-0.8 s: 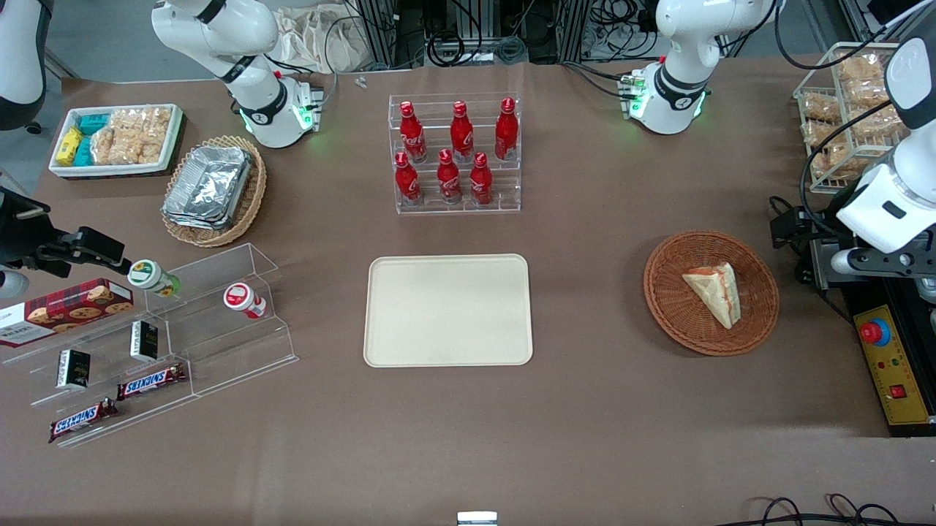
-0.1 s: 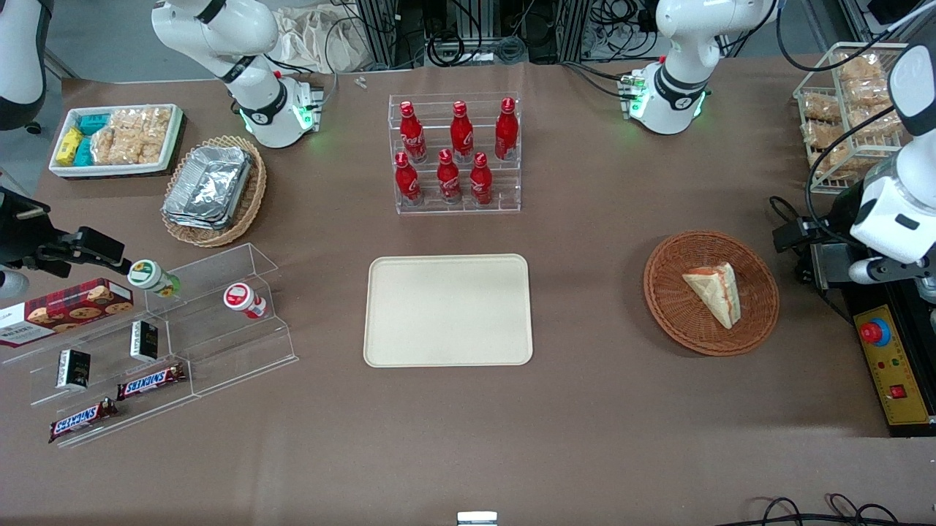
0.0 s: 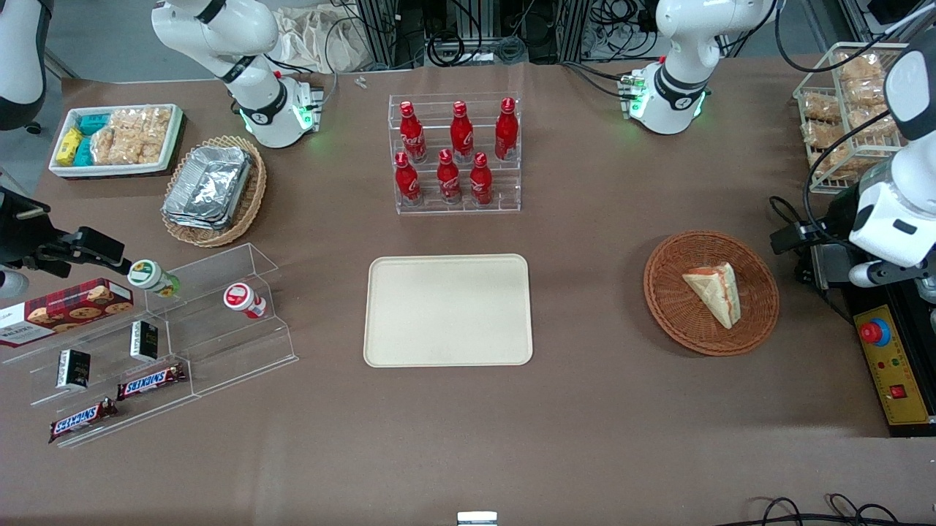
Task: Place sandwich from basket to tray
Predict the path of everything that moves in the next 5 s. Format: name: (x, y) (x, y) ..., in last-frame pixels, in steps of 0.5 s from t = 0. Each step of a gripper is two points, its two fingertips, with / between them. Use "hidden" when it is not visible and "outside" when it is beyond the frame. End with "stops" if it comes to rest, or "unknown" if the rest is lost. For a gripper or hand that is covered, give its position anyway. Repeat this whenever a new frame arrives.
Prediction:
triangular sandwich: (715, 292) (715, 292) (715, 292) (715, 292) (715, 292) (724, 299) (756, 286) (725, 275) (665, 273) (589, 279) (542, 291)
gripper: (776, 251)/(829, 239) (754, 277)/(792, 249) (720, 283)/(750, 256) (706, 290)/(733, 264) (705, 292)/(721, 274) (714, 295)/(723, 285) (751, 278)/(757, 271) (737, 257)/(747, 252) (649, 245)/(660, 243) (578, 247)/(589, 247) (531, 275)/(541, 273)

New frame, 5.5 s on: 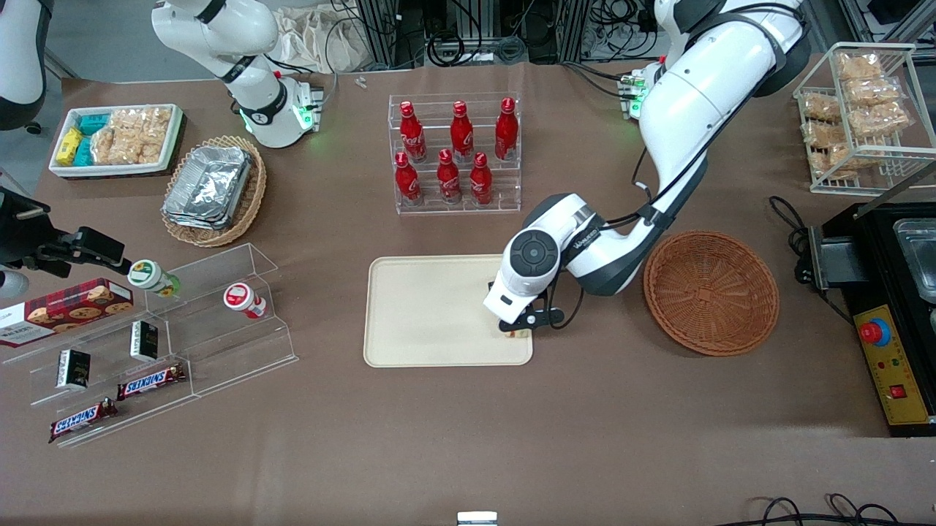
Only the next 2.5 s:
gripper: (515, 293)/(523, 291) (510, 294)/(516, 293) (498, 303)/(528, 298) (509, 312)/(551, 301) (591, 319)/(636, 295) (699, 296)/(752, 284)

